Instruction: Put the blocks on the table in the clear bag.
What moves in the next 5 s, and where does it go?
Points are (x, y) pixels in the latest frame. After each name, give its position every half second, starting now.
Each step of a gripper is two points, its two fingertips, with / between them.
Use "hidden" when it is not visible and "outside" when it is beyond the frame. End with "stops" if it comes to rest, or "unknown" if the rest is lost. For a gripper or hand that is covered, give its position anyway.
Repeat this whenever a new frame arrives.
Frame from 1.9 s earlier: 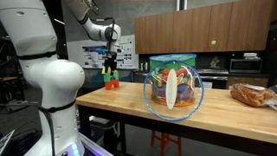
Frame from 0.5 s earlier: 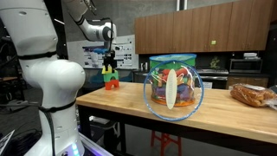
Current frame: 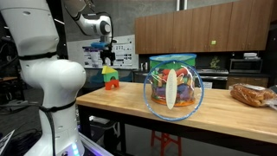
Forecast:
yellow triangular block: (108, 70) (108, 70) (108, 70) (108, 69) (110, 67) (114, 64) (120, 58) (128, 55) (139, 50) (151, 47) (161, 48)
gripper: (112, 66)/(105, 64) (109, 67)/(101, 66) (110, 71)/(102, 70) (109, 72)/(105, 72) (111, 70)/(107, 70) (116, 66)/(112, 67) (122, 61)/(118, 62) (129, 58)/(125, 58) (139, 54)/(134, 55) (149, 50)/(145, 51) (162, 49)/(158, 50)

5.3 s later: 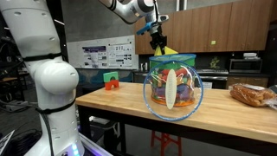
yellow triangular block: (164, 51) (168, 55) (170, 60) (167, 65) (165, 70) stops
gripper: (164, 55)/(159, 55) (167, 59)/(164, 60) (167, 65)/(164, 65) (167, 67)/(163, 67) (165, 61)/(159, 61) (160, 52)/(155, 53) (148, 52)/(143, 52) (136, 60)/(130, 59) (128, 66)/(121, 65) (121, 70)/(113, 69) (115, 72)/(107, 70)

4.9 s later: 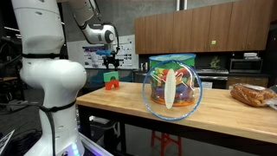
green arch block: (111, 76) (111, 76) (111, 76) (111, 76) (113, 74) (121, 69) (127, 64) (135, 59) (143, 52) (151, 46) (160, 44)
gripper: (116, 72)/(108, 70) (113, 73)/(105, 71) (112, 75)/(105, 74) (111, 77)/(107, 76) (113, 74)/(110, 74) (120, 69)/(117, 69) (127, 64)/(123, 64) (134, 59)/(130, 60) (141, 53)/(138, 53) (149, 47)/(146, 48) (156, 44)/(154, 45)

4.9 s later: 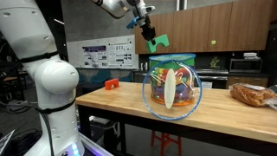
green arch block: (158, 43) (166, 46) (172, 52) (174, 58) (174, 66) stops
gripper: (154, 45)/(152, 45) (162, 46)/(159, 46) (168, 55)/(166, 55) (170, 60)/(167, 60) (168, 61)/(164, 61) (164, 56)/(159, 56) (155, 50)/(150, 51) (144, 56)/(138, 56) (143, 58)/(136, 57) stops

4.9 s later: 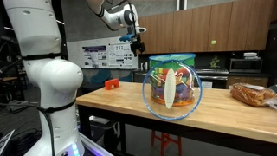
red arch block: (112, 84) (112, 84) (112, 84) (112, 84) (112, 84) (112, 84) (112, 84) (112, 83) (116, 77) (125, 64) (137, 55)
gripper: (143, 58)/(136, 57) (140, 62)/(134, 62) (131, 68)/(124, 68) (121, 73)/(114, 72) (113, 77)/(106, 76) (110, 82)/(102, 81) (110, 83)/(103, 81) (112, 84)/(108, 83) (115, 78)/(112, 77) (124, 65)/(121, 65) (132, 53)/(129, 54)

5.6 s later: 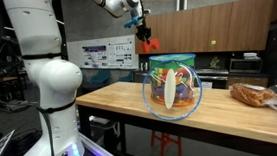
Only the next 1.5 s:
red arch block: (150, 45) (160, 43) (167, 47) (169, 50)
gripper: (147, 45)/(144, 46) (159, 40)/(155, 42) (164, 44)/(161, 45) (167, 50)/(164, 52)

